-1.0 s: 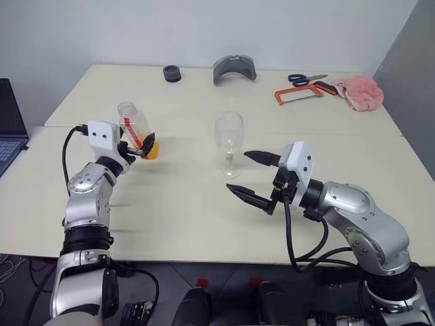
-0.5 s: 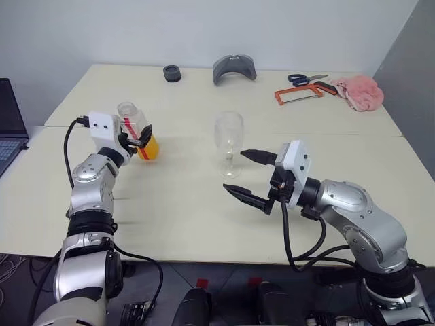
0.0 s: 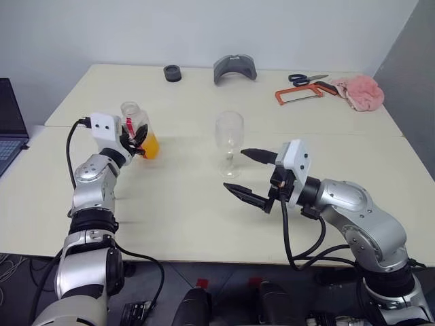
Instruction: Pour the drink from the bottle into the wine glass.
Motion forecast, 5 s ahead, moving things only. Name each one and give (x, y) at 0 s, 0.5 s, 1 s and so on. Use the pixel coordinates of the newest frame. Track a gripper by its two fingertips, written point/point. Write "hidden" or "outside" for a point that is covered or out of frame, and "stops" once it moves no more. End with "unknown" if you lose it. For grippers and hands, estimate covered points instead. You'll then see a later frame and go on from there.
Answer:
clear bottle of orange drink: (139, 131) (191, 107) (198, 99) (202, 94) (204, 91) (203, 89) (202, 85) (200, 80) (199, 79) stops
left gripper: (122, 122)/(147, 124) (181, 96)/(202, 108) (201, 86)/(207, 108) (211, 82)/(208, 108) (214, 82)/(205, 106) (214, 83)/(203, 107) (213, 79)/(201, 103) (212, 75)/(199, 99) (211, 74)/(198, 98) stops
right gripper: (223, 183)/(241, 151) (247, 158)/(268, 131) (246, 156)/(267, 131) (245, 158)/(266, 133) (246, 160)/(267, 136) (246, 161)/(267, 137) (245, 161)/(265, 137) (244, 160)/(264, 137) (243, 162)/(263, 138) (242, 164)/(262, 140) (241, 165)/(261, 142)

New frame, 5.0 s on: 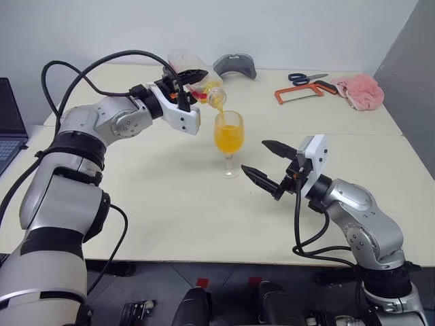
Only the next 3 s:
clear bottle of orange drink: (196, 77) (197, 76) (192, 89) (149, 124) (137, 139) stops
left gripper: (209, 72)/(196, 96) (209, 68)/(198, 93) (194, 74)/(195, 96) (133, 113)/(156, 117) (119, 130)/(144, 132) (118, 137)/(152, 141) (111, 156)/(144, 161)
right gripper: (241, 165)/(261, 142) (241, 165)/(261, 141) (237, 167)/(258, 142) (222, 184)/(239, 155) (205, 179)/(222, 149) (203, 178)/(221, 148) (235, 188)/(254, 166)

